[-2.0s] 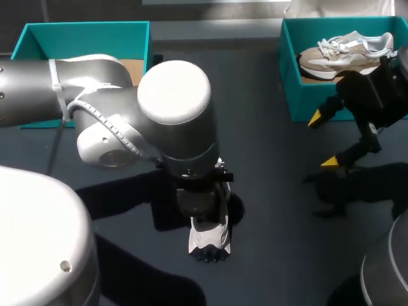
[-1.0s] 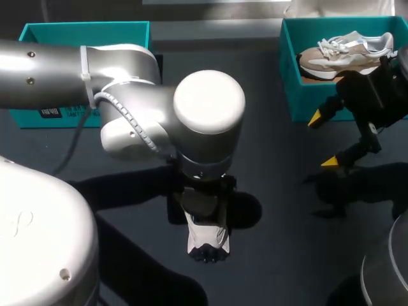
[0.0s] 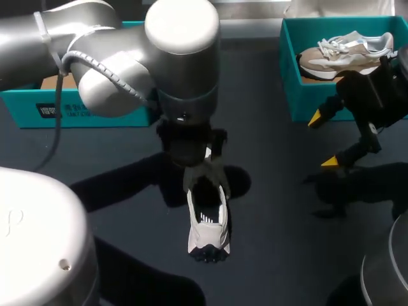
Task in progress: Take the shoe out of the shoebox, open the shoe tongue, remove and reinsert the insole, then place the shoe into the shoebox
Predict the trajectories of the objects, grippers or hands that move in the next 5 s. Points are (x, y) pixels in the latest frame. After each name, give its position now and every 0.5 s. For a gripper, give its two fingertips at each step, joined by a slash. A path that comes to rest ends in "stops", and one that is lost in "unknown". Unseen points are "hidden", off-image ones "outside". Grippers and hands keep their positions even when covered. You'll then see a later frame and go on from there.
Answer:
robot's left gripper: (211, 158)/(175, 156) (210, 174)/(192, 171) (214, 165)/(195, 163) (209, 167)/(200, 166) (210, 186)/(203, 185) (206, 191)/(200, 190) (217, 195)/(202, 199) (222, 189)/(186, 204) (212, 192)/(187, 222) (208, 216)/(202, 247) (209, 227)/(213, 250)

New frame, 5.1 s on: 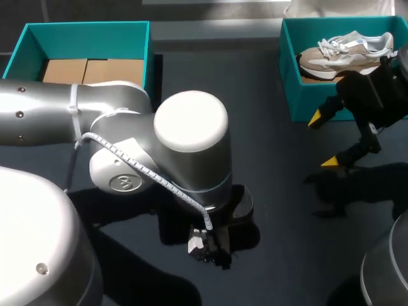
white sneaker with black logo: (209, 204) (209, 204) (209, 204) (203, 187) (191, 142) (180, 130) (131, 85) (97, 61) (72, 47) (48, 32) (23, 17)
robot's left gripper: (210, 228)/(214, 252) (211, 233)/(214, 265) (207, 249)/(207, 260) (198, 229)/(196, 234) (180, 182)/(177, 188) (163, 166)/(160, 171) (107, 118)/(102, 121) (55, 89)/(49, 92) (51, 88)/(46, 91) (20, 61)/(14, 63) outside

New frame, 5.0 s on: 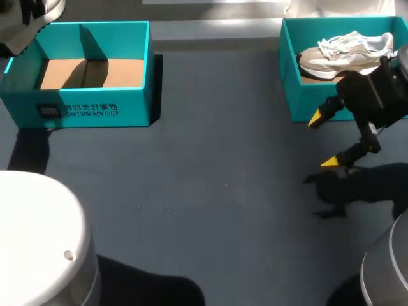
white sneaker with black logo: (23, 17) (14, 10) (18, 12) (29, 20) (40, 23) (53, 33) (59, 34) (65, 45) (70, 51) (75, 60) (80, 70)
robot's left gripper: outside outside outside outside outside outside outside (8, 48)/(2, 47) (13, 52)/(7, 51) (26, 64)/(21, 63) (32, 76)/(26, 75)

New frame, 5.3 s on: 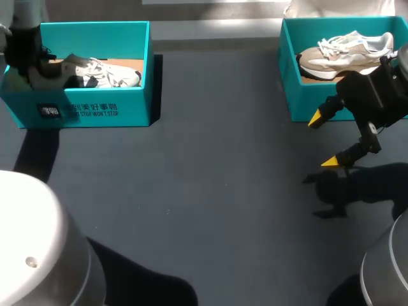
white sneaker with black logo: (84, 76) (84, 84) (84, 87) stops
robot's left gripper: (35, 85)/(30, 84) (38, 96)/(33, 95) (35, 102)/(30, 101) (44, 101)/(22, 97) (45, 87)/(15, 83) (40, 65)/(9, 62) (34, 55)/(2, 54) stops
robot's right gripper: (324, 168)/(312, 132) (324, 168)/(312, 132) (324, 168)/(312, 132) (324, 168)/(312, 132) (324, 168)/(312, 132) (324, 166)/(313, 130) (338, 89)/(346, 62) (334, 64)/(357, 46) (359, 39)/(392, 29) (370, 20)/(403, 18) (362, 16)/(395, 14)

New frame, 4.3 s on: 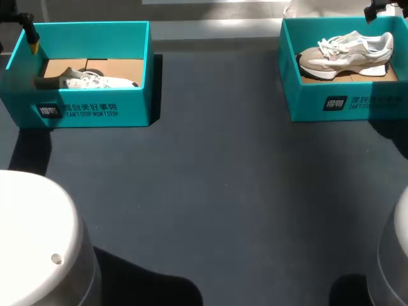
tan and white sneaker: (346, 57) (346, 57) (346, 57) (346, 57) (346, 57) (346, 57) (346, 55) (345, 45) (346, 25) (346, 10) (343, 16)
robot's right gripper: (368, 24)/(401, 18) (362, 16)/(395, 15) (366, 28)/(398, 24) (371, 30)/(392, 27) (379, 40)/(395, 37) (383, 46)/(397, 43) (384, 53)/(392, 52) (391, 45)/(395, 44) (403, 17)/(407, 16) outside (399, 7)/(403, 6)

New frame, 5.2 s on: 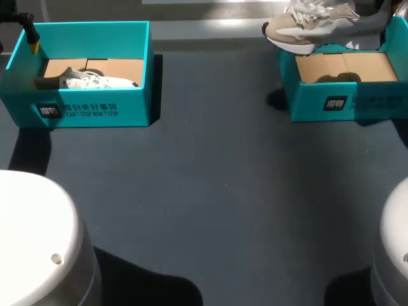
tan and white sneaker: (328, 25) (288, 48) (286, 58) (253, 95) (209, 130) (185, 155) (177, 177) (186, 185) (194, 192) stops
robot's right gripper: (385, 18)/(389, 17) (348, 45)/(352, 44) (346, 52)/(350, 51) (322, 80)/(326, 79) (272, 129)/(277, 128) (254, 157)/(258, 157) (248, 167)/(252, 166) (249, 175)/(253, 174) (255, 180)/(259, 179) (249, 188)/(257, 186) (233, 182)/(267, 177)

